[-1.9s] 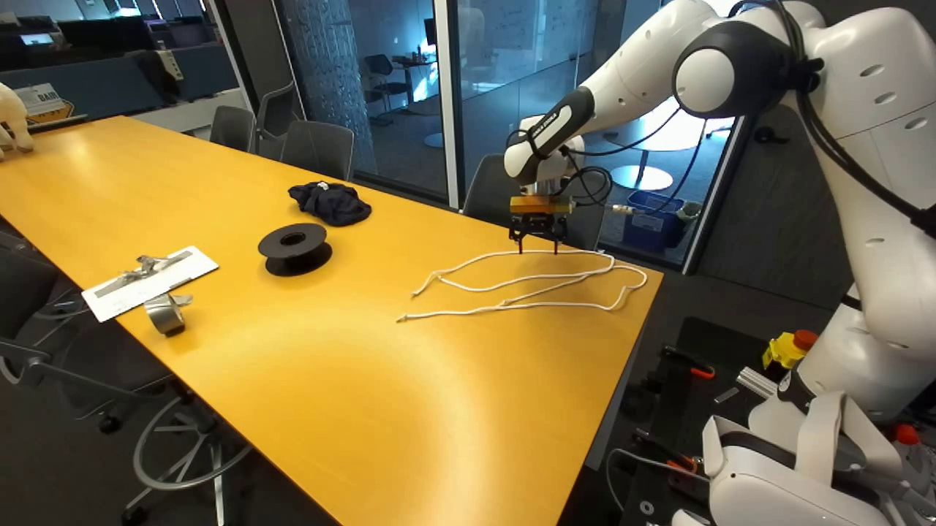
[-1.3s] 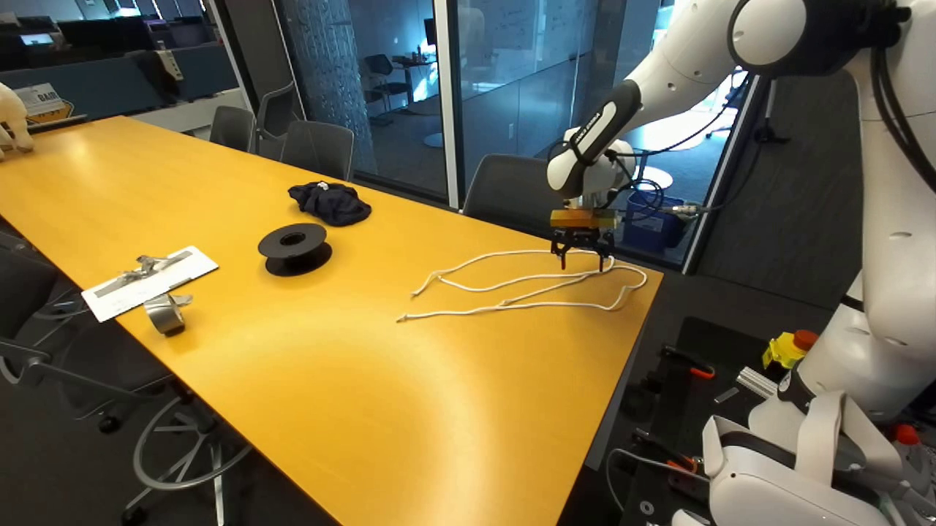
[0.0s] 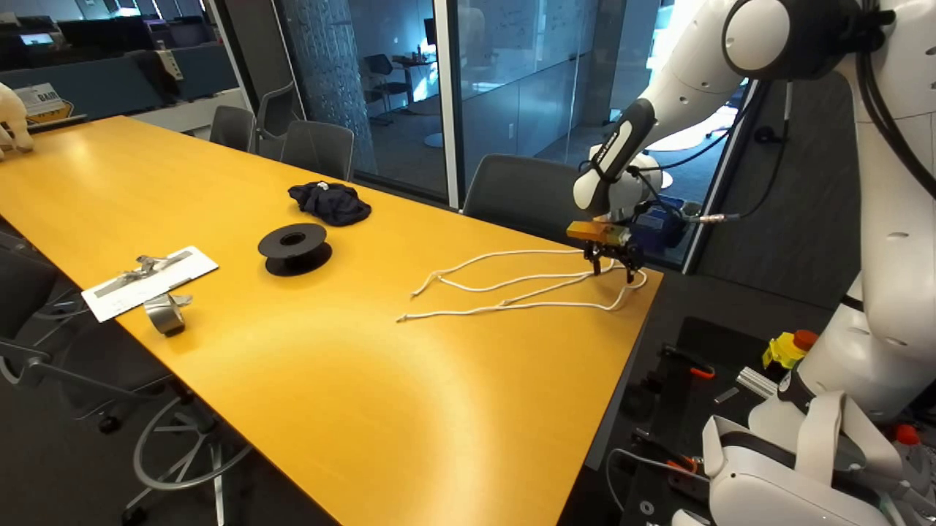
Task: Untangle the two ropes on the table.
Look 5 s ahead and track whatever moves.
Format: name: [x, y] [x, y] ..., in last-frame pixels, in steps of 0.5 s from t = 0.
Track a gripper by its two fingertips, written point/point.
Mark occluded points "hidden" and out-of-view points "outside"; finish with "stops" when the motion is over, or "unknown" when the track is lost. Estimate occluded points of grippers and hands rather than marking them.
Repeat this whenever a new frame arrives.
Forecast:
gripper: [630, 281]/[599, 275] [635, 285]/[606, 278] [630, 284]/[603, 276] [624, 280]/[600, 268] [620, 274]/[597, 259] [619, 275]/[596, 259] [617, 271]/[594, 255] [617, 271]/[594, 255] stops

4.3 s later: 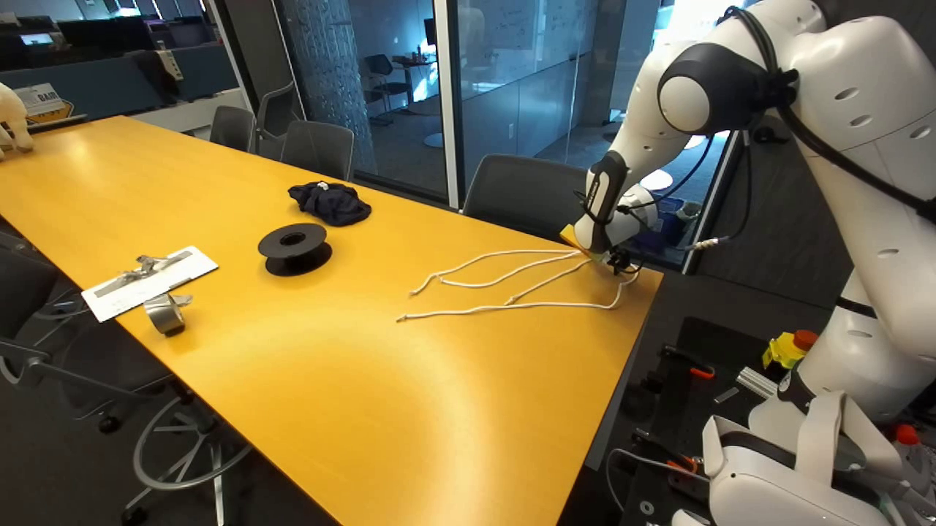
gripper: [616, 272]/[593, 257] [610, 271]/[587, 256] [609, 272]/[587, 258] [610, 275]/[587, 263] [619, 291]/[593, 279] [617, 295]/[589, 284] [607, 275]/[578, 264] [609, 258]/[582, 246] [607, 261]/[582, 249] stops

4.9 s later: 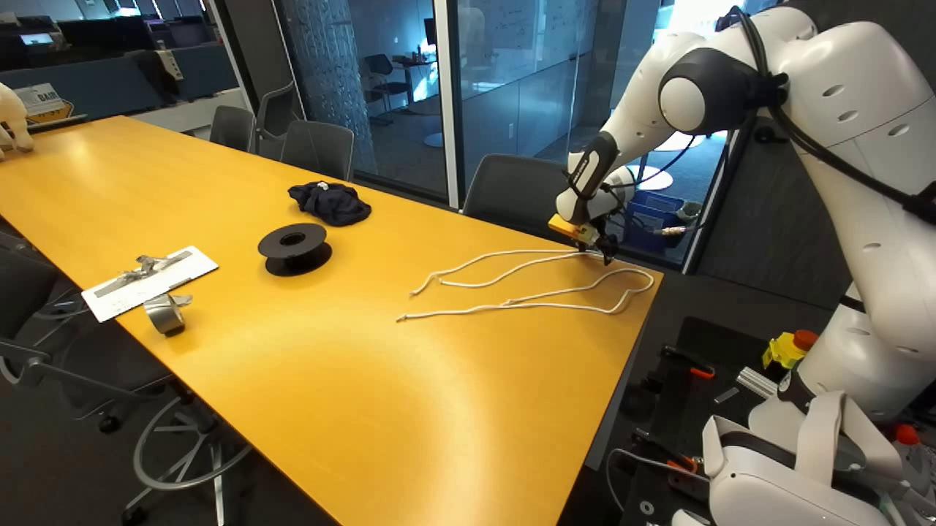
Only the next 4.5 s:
gripper: [608, 263]/[584, 253] [610, 267]/[585, 259] [610, 271]/[584, 265] [611, 276]/[583, 271] [608, 270]/[578, 267] [605, 245]/[570, 246] [617, 235]/[578, 245] [633, 213]/[597, 234] [633, 198]/[602, 216] [630, 206]/[605, 220]

